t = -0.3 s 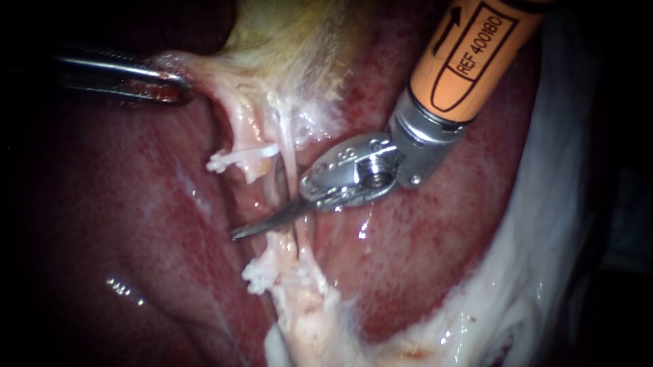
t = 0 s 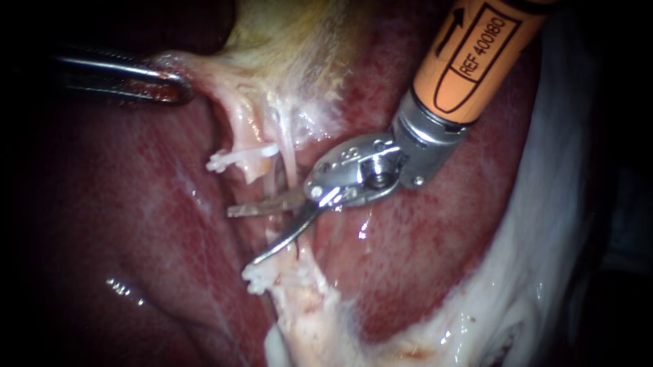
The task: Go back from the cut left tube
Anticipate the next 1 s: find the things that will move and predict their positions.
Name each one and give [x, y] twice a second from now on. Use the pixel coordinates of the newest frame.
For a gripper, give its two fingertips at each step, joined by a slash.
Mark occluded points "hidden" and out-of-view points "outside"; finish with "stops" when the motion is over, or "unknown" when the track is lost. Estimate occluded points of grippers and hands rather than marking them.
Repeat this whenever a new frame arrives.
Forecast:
right gripper (curved scissors): [228, 212]/[252, 262] [242, 209]/[261, 261] [375, 177]/[385, 242]

